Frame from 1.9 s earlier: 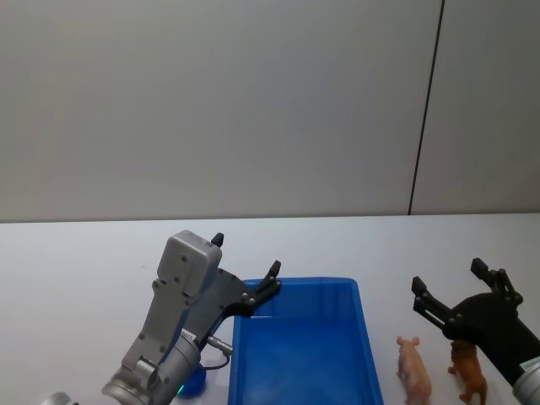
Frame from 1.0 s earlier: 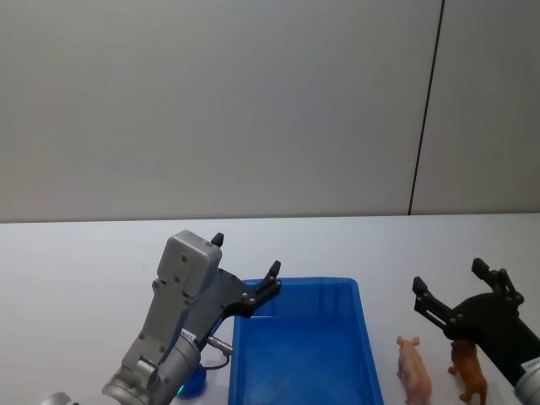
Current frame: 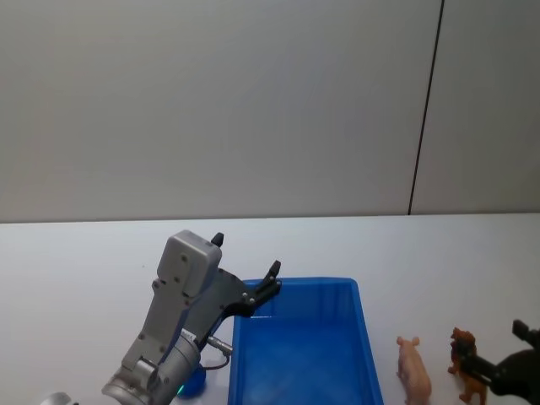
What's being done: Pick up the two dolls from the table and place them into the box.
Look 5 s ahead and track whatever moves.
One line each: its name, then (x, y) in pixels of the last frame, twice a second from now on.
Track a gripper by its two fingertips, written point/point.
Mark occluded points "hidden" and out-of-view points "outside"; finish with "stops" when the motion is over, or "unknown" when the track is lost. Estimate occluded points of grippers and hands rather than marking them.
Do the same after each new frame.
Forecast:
brown toy lion: (467, 365) (467, 365) (467, 365) (463, 355) (452, 330) (422, 303) (357, 315) (315, 359) (319, 360) (322, 361) (323, 361)
robot's right gripper: (459, 345)/(512, 326) (450, 370)/(501, 353) (441, 387)/(487, 372) (450, 389)/(475, 382) (459, 366)/(474, 361) (426, 325)/(441, 317) (353, 316)/(366, 306) (296, 328)/(325, 307) (318, 320)/(362, 289) (365, 328)/(413, 302) (387, 357)/(435, 335)

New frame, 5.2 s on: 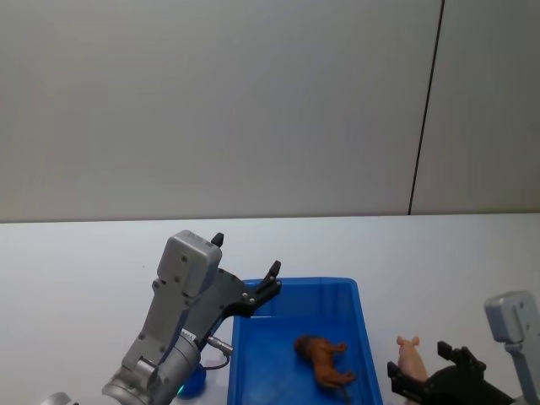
pink toy pig: (413, 371) (413, 371) (409, 361) (400, 326) (364, 297) (333, 299) (328, 326) (322, 353) (321, 359) stops
robot's left gripper: (219, 237)/(273, 264) (219, 237)/(273, 264) (219, 237)/(273, 264) (219, 237)/(273, 264) (219, 237)/(273, 264) (219, 237)/(273, 264) (219, 237)/(273, 264) (219, 237)/(273, 264) (216, 238)/(270, 265) (170, 253)/(225, 279) (147, 290)/(200, 313)
robot's right gripper: (390, 368)/(437, 348) (390, 383)/(426, 369) (400, 382)/(417, 375) (398, 348)/(416, 340) (357, 302)/(375, 292) (311, 310)/(338, 294) (312, 314)/(356, 287) (364, 309)/(411, 282) (401, 315)/(449, 289) (410, 317)/(459, 291) (414, 317)/(462, 292)

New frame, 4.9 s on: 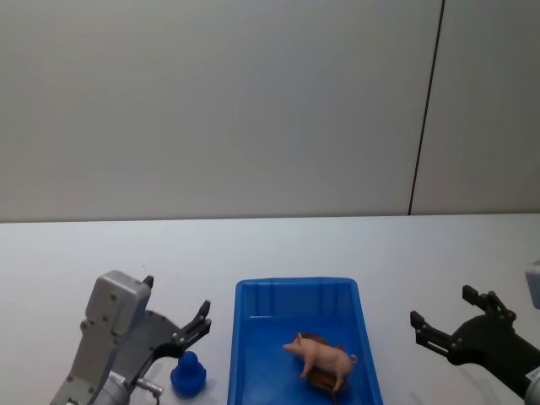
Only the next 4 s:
pink toy pig: (321, 359) (321, 359) (321, 359) (321, 359) (321, 359) (321, 359) (321, 359) (315, 360) (305, 361)
blue rubber duck: (188, 375) (188, 375) (188, 375) (188, 375) (189, 350) (189, 318) (215, 288) (260, 303) (262, 344)
robot's left gripper: (149, 282)/(202, 306) (151, 319)/(201, 342) (160, 347)/(207, 372) (169, 355)/(212, 379) (181, 358)/(204, 373) (173, 325)/(192, 337) (211, 273)/(226, 283) (273, 253)/(304, 278) (286, 240)/(330, 277)

